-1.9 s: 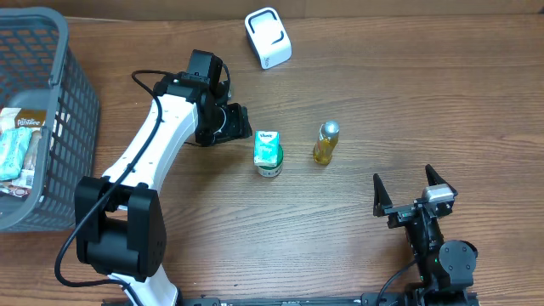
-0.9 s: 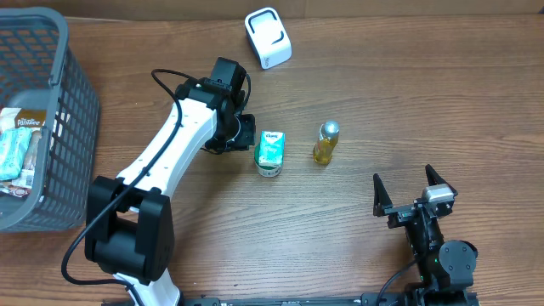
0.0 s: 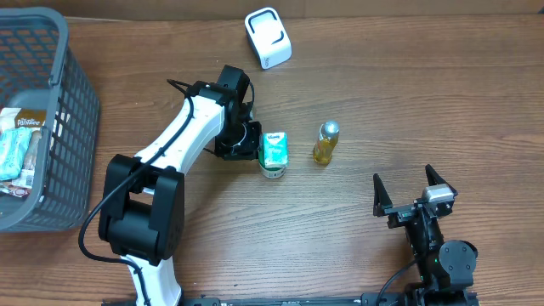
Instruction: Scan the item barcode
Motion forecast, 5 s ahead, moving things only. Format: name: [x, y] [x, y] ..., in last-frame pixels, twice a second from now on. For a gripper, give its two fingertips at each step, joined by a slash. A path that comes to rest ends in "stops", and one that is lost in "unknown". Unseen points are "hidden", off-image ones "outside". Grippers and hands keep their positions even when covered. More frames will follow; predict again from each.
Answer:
brown and beige snack pouch: [14, 153] [14, 153] [14, 153] [14, 153] [14, 153] [14, 153] [14, 153] [14, 153] [14, 153] [23, 124] [27, 122]
light teal soft packet: [12, 154] [12, 154] [12, 154] hidden [12, 154] [12, 154] [12, 154] hidden hidden [18, 128] [18, 132]
robot's left gripper: [252, 157]/[256, 156] [258, 158]/[262, 158] [248, 155]/[249, 155] [19, 16]/outside outside outside/[34, 128] [4, 143]/[50, 138] [9, 153]/[54, 150] [18, 155]/[36, 155] outside outside

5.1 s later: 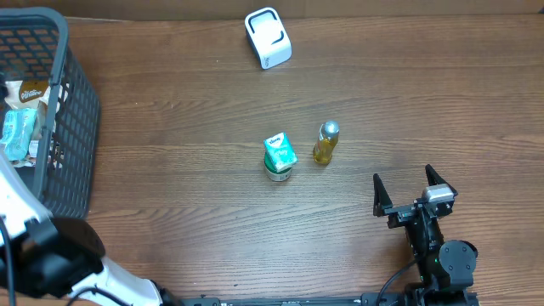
brown and beige snack pouch: [28, 123] [28, 123] [28, 123] [29, 127] [30, 131] [32, 133] [33, 133] [33, 133] [30, 129] [19, 108] [24, 93]
light teal soft packet: [18, 133] [18, 133] [18, 133] hidden [21, 134] [25, 137] [25, 137] [24, 135] [20, 129] [10, 110] hidden
robot's left gripper: outside outside/[39, 122] [14, 137]/[56, 127] [28, 137]/[46, 133] [31, 131]/[38, 129] [16, 139]/[59, 130] [9, 135]/[54, 127] [23, 143]/[65, 135] [39, 138]/[47, 136] outside outside

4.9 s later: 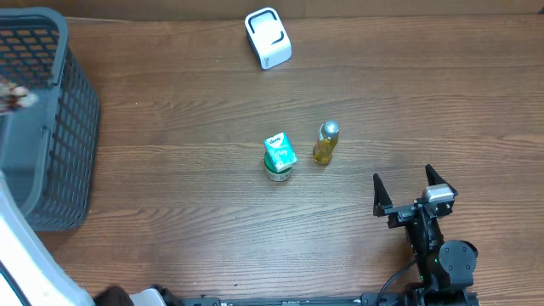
brown and beige snack pouch: [5, 88] [98, 113] [191, 139] [207, 154] stops
light teal soft packet: hidden hidden [199, 136] [195, 152] [190, 154] [187, 158] stops
robot's left gripper: outside [144, 89]/[152, 87] [201, 134]/[209, 135] [194, 142]/[210, 145] [202, 120]/[213, 120] [214, 141]/[215, 141] [216, 128]/[216, 128] [134, 138]/[179, 126] stops

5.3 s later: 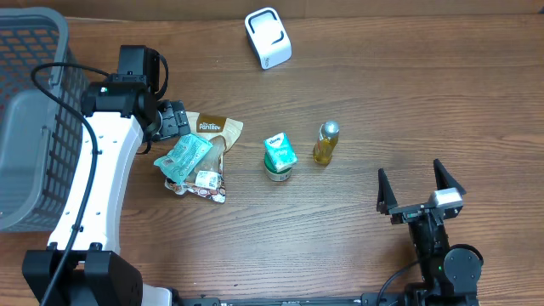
teal Kleenex tissue pack: [280, 151] [280, 151] [280, 151] [280, 151] hidden hidden [280, 151] [276, 156] [243, 135] [233, 132] hidden
robot's right gripper: [384, 171]/[433, 161] [410, 143]/[469, 128] [387, 128]/[421, 117] [326, 140]/[353, 134] [258, 162]/[278, 149] [260, 154]/[274, 146] [279, 145]/[293, 139] [279, 157]/[288, 153] [255, 124]/[255, 124] [240, 128]/[240, 128] [242, 144]/[243, 144]

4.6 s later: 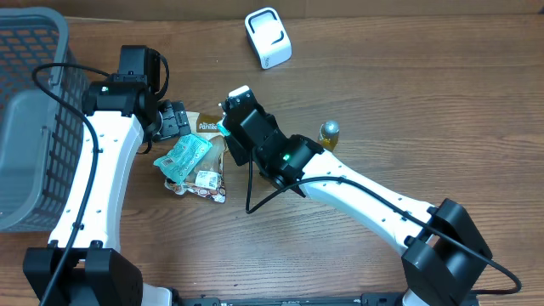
teal Kleenex tissue pack: [232, 133] hidden hidden hidden [246, 156] stops
robot's right gripper: [242, 130]/[242, 130] [241, 147]/[243, 146] [227, 147]/[244, 139] [237, 135]/[269, 123] [260, 148]/[299, 141] [255, 151]/[295, 144] [281, 108]/[325, 107] [311, 116]/[354, 119] [310, 126]/[351, 129] [311, 129]/[352, 132] [312, 132]/[353, 134]

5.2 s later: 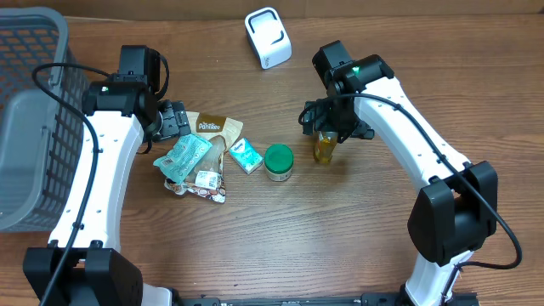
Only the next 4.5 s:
robot's right gripper: [312, 131]/[353, 134] [313, 134]/[354, 136] [316, 135]/[354, 137] [314, 134]/[355, 137] [316, 135]/[353, 137] [319, 136]/[349, 137] [317, 135]/[345, 137] stops

